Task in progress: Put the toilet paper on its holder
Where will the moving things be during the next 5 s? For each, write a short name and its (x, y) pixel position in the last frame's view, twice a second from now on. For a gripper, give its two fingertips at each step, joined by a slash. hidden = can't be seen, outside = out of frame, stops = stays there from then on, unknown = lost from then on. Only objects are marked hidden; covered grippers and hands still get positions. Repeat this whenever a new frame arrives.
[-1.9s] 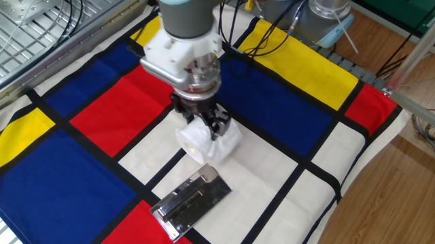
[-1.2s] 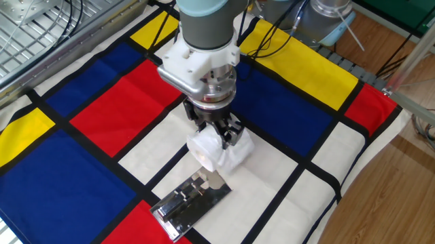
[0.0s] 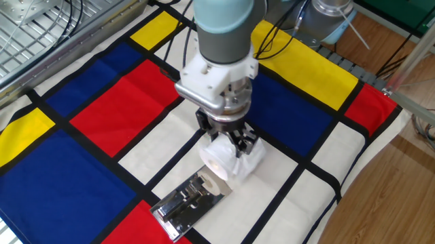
white toilet paper roll: (231, 157) (233, 161) (228, 164) (224, 165) (223, 169) (222, 171) (222, 168) (223, 166) (225, 167) (224, 170) (220, 171)
black two-finger gripper: (239, 156)/(219, 144) (241, 161)/(220, 149) (236, 164)/(216, 152) (232, 166)/(212, 154) (230, 171)/(210, 158) (229, 172)/(209, 160) (229, 169)/(209, 157) (230, 167)/(210, 155) (232, 170)/(212, 158) (230, 174)/(210, 161) (226, 175)/(206, 162)

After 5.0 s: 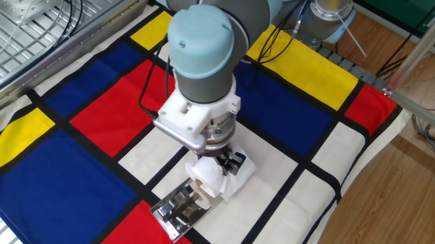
white toilet paper roll: (220, 171) (214, 175) (209, 179) (201, 184) (194, 190) (188, 197) (183, 197) (175, 199) (175, 203) (175, 205) (174, 208)
chrome toilet paper holder: (191, 203) (191, 203) (191, 203) (188, 205) (181, 209) (181, 209) (179, 209) stops
black two-finger gripper: (226, 175)/(206, 162) (220, 177)/(200, 164) (216, 181)/(196, 168) (207, 186)/(188, 173) (199, 193)/(179, 180) (194, 201)/(175, 188) (189, 199)/(169, 186) (181, 200)/(162, 187) (181, 204)/(162, 192) (181, 208)/(162, 195) (181, 212)/(161, 199)

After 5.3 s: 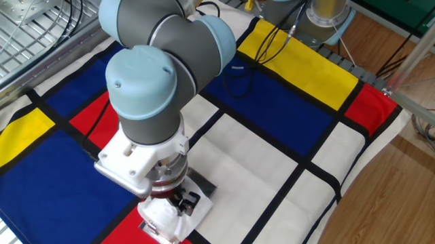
black two-finger gripper: (181, 215)/(161, 201) (181, 218)/(158, 202) (182, 222)/(154, 203) (185, 225)/(149, 202) (184, 226)/(148, 203) (183, 227)/(146, 204) (182, 226)/(145, 203) (180, 216)/(143, 194) (173, 204)/(150, 191) (165, 197)/(155, 190) (158, 192)/(154, 189)

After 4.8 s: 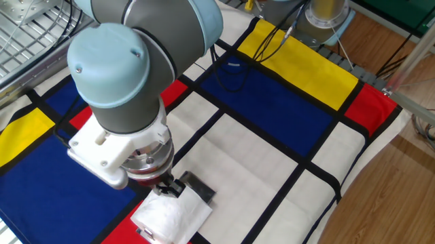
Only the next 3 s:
black two-finger gripper: (160, 194)/(156, 190) (154, 188)/(149, 184) (143, 170)/(139, 167) (140, 163)/(135, 160) (138, 156)/(133, 152) (138, 145)/(134, 142) (137, 144)/(133, 141)

